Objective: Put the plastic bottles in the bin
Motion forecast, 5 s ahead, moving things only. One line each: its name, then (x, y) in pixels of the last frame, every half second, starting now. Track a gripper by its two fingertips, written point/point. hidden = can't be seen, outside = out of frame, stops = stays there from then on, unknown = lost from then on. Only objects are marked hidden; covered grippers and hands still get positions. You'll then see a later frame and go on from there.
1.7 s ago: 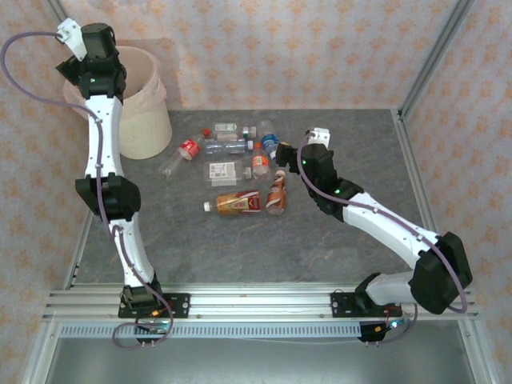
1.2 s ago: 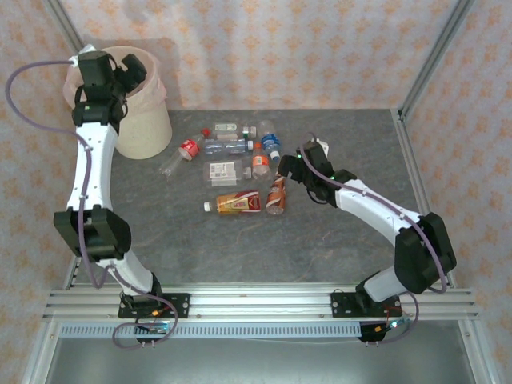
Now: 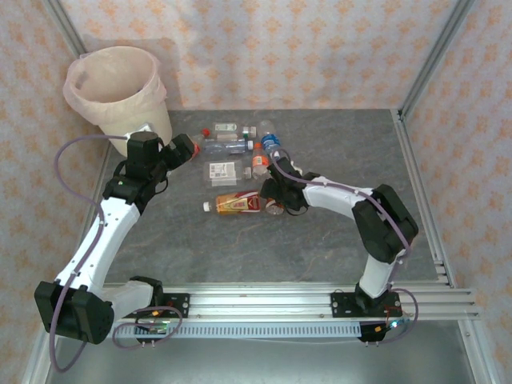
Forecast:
brown coffee bottle: (276, 193) (279, 187) (277, 180) (257, 166) (243, 162) (231, 154) (219, 147) (201, 133) (157, 95) (122, 64) hidden
robot's left gripper: (160, 157)/(185, 142) (166, 159)/(191, 144) (188, 159)/(211, 146) (229, 155)/(250, 146) (232, 147)/(250, 139) (238, 146)/(246, 142) (235, 140)/(243, 136) (184, 112)/(192, 106) (106, 55)/(117, 48) (85, 38)/(98, 32) (78, 52)/(104, 35)
robot's right gripper: (267, 193)/(288, 200) (274, 200)/(287, 204) (271, 189)/(284, 191) (249, 180)/(259, 178) (238, 179)/(247, 176) (236, 175)/(245, 172) (233, 170)/(252, 164) (264, 152)/(291, 152) (276, 153)/(304, 156) stops

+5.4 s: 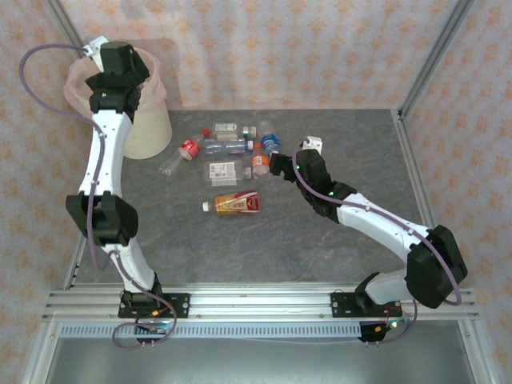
cola bottle with red cap and label: (184, 153) (184, 153) (184, 153) (183, 153) (182, 153) (162, 129) (129, 89) (96, 50) (86, 46) (113, 64) (124, 70)
robot's left gripper: (99, 79)/(128, 62) (136, 92)/(168, 83) (167, 134)/(195, 145) (167, 146)/(190, 159) (176, 154)/(192, 164) (178, 142)/(191, 148) (136, 54)/(157, 55) (87, 38)/(108, 35) (70, 60)/(93, 53) (59, 63)/(90, 50) (90, 76)/(120, 64)
robot's right gripper: (278, 155)/(306, 159) (281, 154)/(309, 160) (284, 153)/(312, 159) (287, 154)/(315, 161) (287, 154)/(315, 160) (287, 154)/(315, 160) (285, 154)/(313, 160) (285, 151)/(312, 157) stops

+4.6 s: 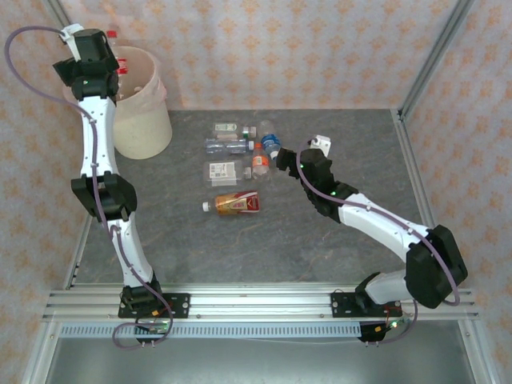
cola bottle with red cap and label: (118, 67) (125, 70) (132, 73) (135, 74) (126, 69) (127, 86) (129, 98) stops
water bottle with blue label: (270, 141) (270, 141) (270, 141) (270, 141) (270, 141) (270, 141) (269, 141) (269, 141) (272, 141) (277, 142) (283, 142)
robot's left gripper: (63, 68)/(94, 54) (97, 77)/(126, 65) (120, 80)/(140, 77) (122, 89)/(137, 87) (111, 83)/(127, 81) (109, 91)/(129, 91) (107, 85)/(139, 80) (156, 104)/(186, 95) (183, 142)/(208, 129) (177, 154)/(202, 141) (182, 157)/(207, 144)
robot's right gripper: (286, 150)/(314, 157) (288, 149)/(316, 156) (287, 151)/(315, 158) (284, 151)/(312, 158) (284, 150)/(312, 157) (285, 151)/(313, 158) (285, 150)/(313, 157) (282, 155)/(309, 157) (270, 141)/(294, 143) (265, 139)/(287, 139) (273, 146)/(288, 146)

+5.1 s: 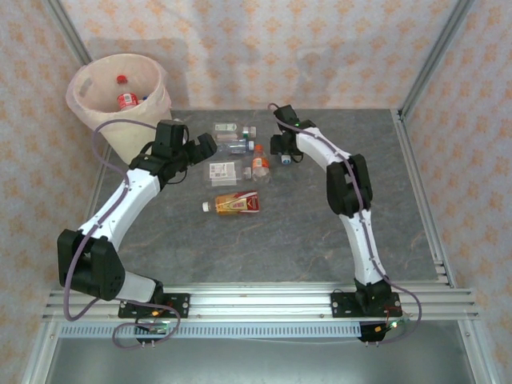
water bottle with blue label: (284, 142) (294, 138) (262, 151) (250, 157) (248, 158) (202, 127) (156, 96) (128, 78) (141, 94) stops
robot's left gripper: (185, 157)/(210, 144) (211, 148)/(232, 138) (241, 143)/(260, 135) (237, 143)/(255, 135) (242, 141)/(255, 136) (194, 119)/(211, 114) (122, 81)/(142, 71) (86, 48)/(107, 38) (99, 64)/(124, 46) (106, 89)/(131, 69) (159, 116)/(191, 111)
robot's right gripper: (276, 149)/(291, 149) (283, 147)/(299, 148) (254, 162)/(266, 157) (243, 168)/(253, 162) (241, 171)/(256, 161) (273, 146)/(301, 140) (305, 137)/(333, 145) (304, 139)/(332, 147) (303, 141)/(330, 149) (302, 141)/(330, 149) (301, 143)/(327, 152)

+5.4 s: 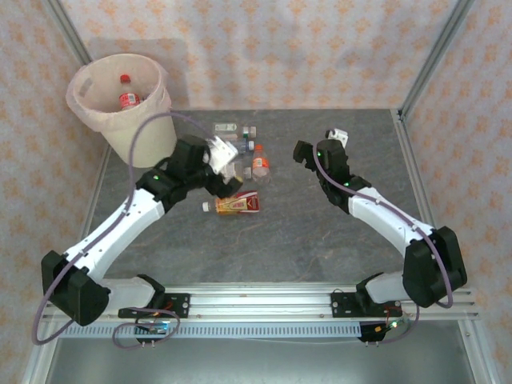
amber tea bottle with red and gold label: (232, 202) (232, 204) (230, 206) (227, 184) (191, 112) (111, 43) (92, 73) (107, 96) (112, 101) stops
robot's left gripper: (216, 156)/(238, 178) (228, 188)/(236, 214) (232, 193)/(236, 214) (234, 177)/(242, 195) (187, 103)/(208, 111) (82, 37)/(108, 30) (69, 79)/(91, 74) (69, 80)/(102, 76) (107, 73)/(140, 69) (148, 99)/(178, 89) (175, 141)/(202, 131)
robot's right gripper: (303, 144)/(330, 153) (307, 145)/(334, 154) (309, 144)/(337, 152) (312, 143)/(340, 152) (299, 142)/(325, 147) (293, 141)/(319, 146) (293, 138)/(319, 142) (293, 137)/(318, 141) (288, 137)/(314, 142) (263, 149)/(284, 153) (255, 166)/(272, 169)

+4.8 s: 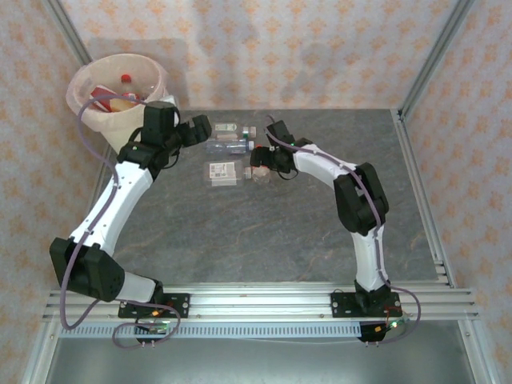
clear bottle with orange cap and label: (260, 165) (269, 165) (269, 163) (257, 158) (245, 152) (227, 135) (193, 107) (138, 70) (132, 70) (134, 76) hidden
robot's left gripper: (174, 132)/(202, 123) (177, 146)/(204, 136) (199, 141)/(221, 132) (225, 134)/(242, 126) (234, 129)/(243, 125) (228, 114)/(235, 111) (169, 77)/(178, 73) (100, 46)/(109, 39) (86, 54)/(90, 45) (89, 70)/(103, 42) (106, 80)/(132, 57)
robot's right gripper: (255, 161)/(276, 165) (261, 169)/(274, 171) (265, 156)/(276, 156) (247, 158)/(256, 156) (241, 162)/(249, 159) (240, 156)/(260, 149) (275, 134)/(304, 135) (280, 135)/(309, 137) (280, 136)/(310, 139) (282, 138)/(311, 141) (285, 135)/(314, 140)

